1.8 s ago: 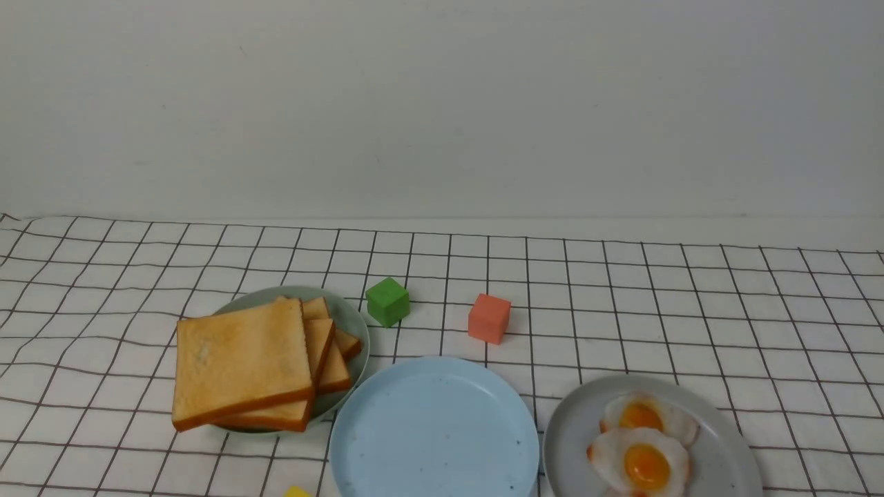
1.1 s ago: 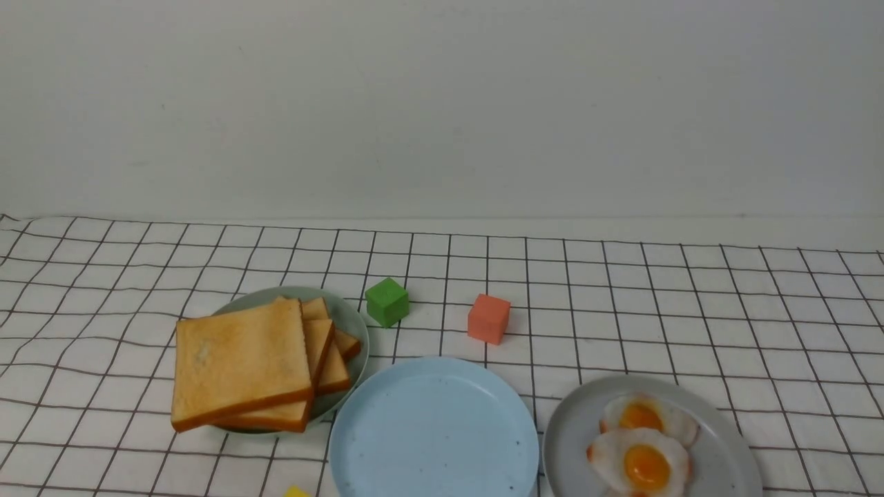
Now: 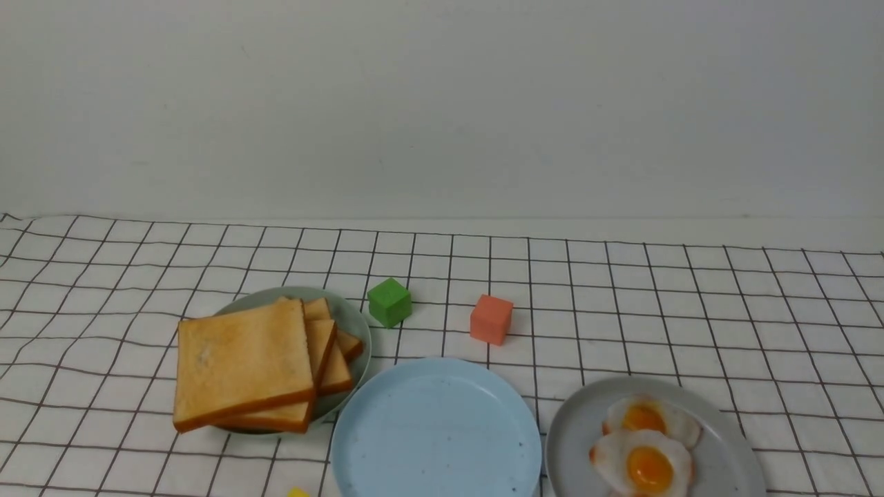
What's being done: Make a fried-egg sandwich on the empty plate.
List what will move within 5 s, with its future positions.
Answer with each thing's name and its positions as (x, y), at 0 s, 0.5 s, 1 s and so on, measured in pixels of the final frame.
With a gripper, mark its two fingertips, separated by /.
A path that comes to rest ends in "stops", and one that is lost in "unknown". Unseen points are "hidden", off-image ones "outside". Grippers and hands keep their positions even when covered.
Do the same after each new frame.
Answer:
toast slice: (243, 364) (243, 364) (243, 364) (243, 364) (242, 360) (239, 349) (235, 338) (321, 364) (428, 400) (429, 411) (430, 422)
robot's left gripper: outside outside (132, 331)/(160, 310) (125, 328)/(158, 296) (168, 335)/(206, 300) (196, 356)/(221, 329) (205, 327)/(212, 321) (292, 214)/(297, 208) (407, 341)/(415, 338) (374, 350)/(420, 331) (338, 258)/(370, 261)
robot's right gripper: outside outside outside (792, 322)/(824, 316) (789, 325)/(822, 318) (789, 325)/(822, 318) (789, 336)/(821, 329) (789, 336)/(822, 329) (802, 350)/(835, 340) (796, 364)/(832, 361) (710, 449)/(745, 457)

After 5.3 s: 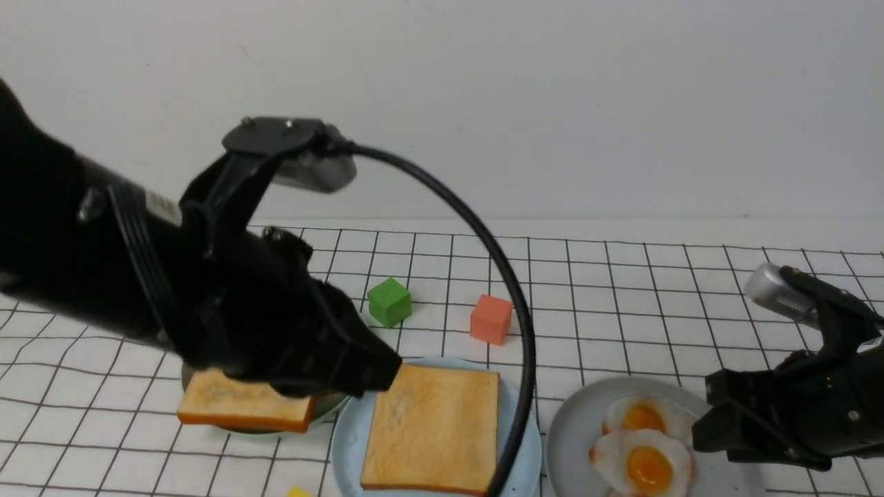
fried egg: (639, 464) (639, 464) (639, 464) (636, 461) (634, 458) (634, 458) (629, 456) (623, 453) (593, 378) (427, 411) (430, 413)
robot's left gripper: (387, 368)/(388, 368) (391, 401)/(391, 401) (391, 401)/(391, 401) (390, 402)/(390, 402) (386, 413)/(386, 413) (383, 422)/(384, 422) (380, 435)/(381, 436) (376, 432)/(378, 434) (300, 406)/(304, 408) (203, 482)/(208, 484) outside
robot's right gripper: (693, 437)/(725, 446) (679, 463)/(709, 475) (672, 466)/(699, 477) (682, 468)/(682, 468) (686, 447)/(689, 448) (663, 437)/(690, 453) (660, 450)/(683, 464) (659, 454)/(667, 459) (634, 373)/(640, 376) (459, 401)/(467, 402) (457, 381)/(493, 386)

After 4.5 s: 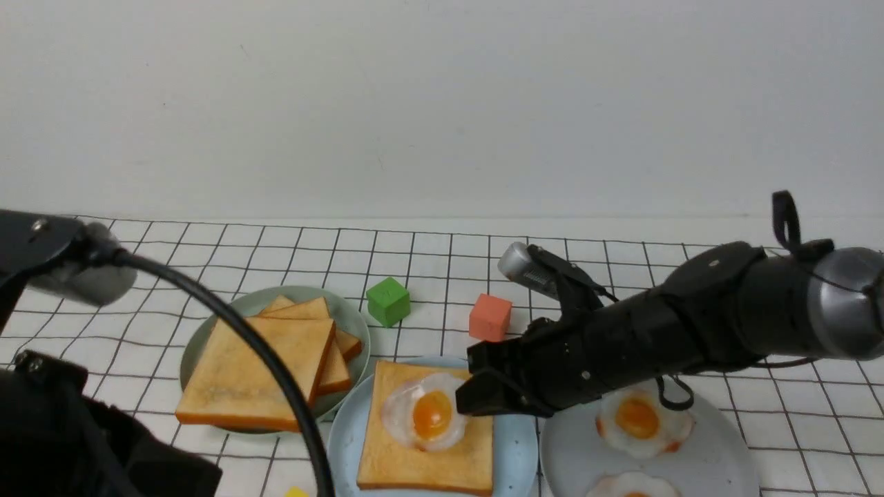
toast slice: (257, 371) (257, 371) (257, 371) (257, 371) (257, 371) (257, 371) (275, 357) (306, 334) (339, 324) (385, 369) (432, 414)
robot's left gripper: (203, 482)/(208, 484) outside outside (132, 492)/(142, 492) (131, 382)/(131, 382) (181, 358)/(191, 352) (183, 390)/(222, 371) (211, 384)/(213, 383) (307, 366)/(308, 365) (377, 425)/(381, 424) (348, 406)/(393, 393)
robot's right gripper: (459, 401)/(467, 402) (457, 381)/(493, 386) (465, 352)/(502, 354) (550, 362)/(595, 359) (576, 354)/(618, 341) (578, 390)/(619, 375) (579, 395)/(620, 380) (586, 406)/(626, 390) (666, 424)/(705, 397) (787, 417)/(835, 388) outside

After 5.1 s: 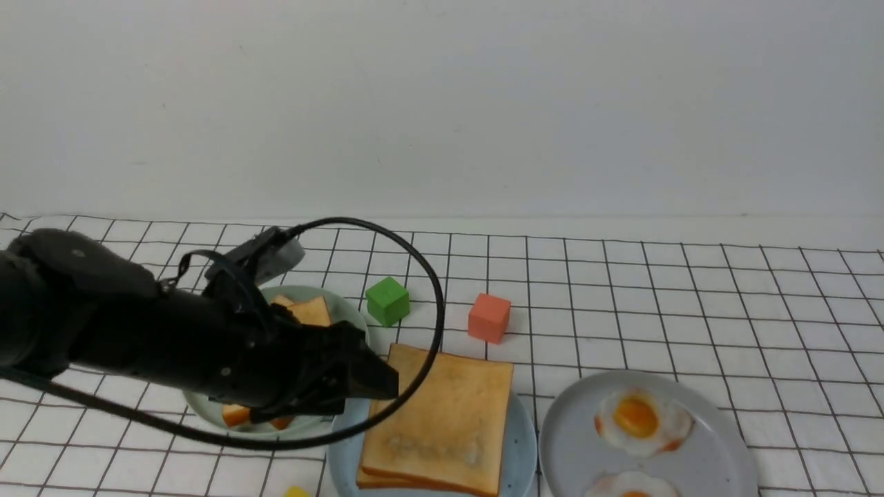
robot's left gripper: (348, 401)/(395, 388) (248, 398)/(248, 398) (108, 422)/(108, 422) outside outside outside outside outside outside stops

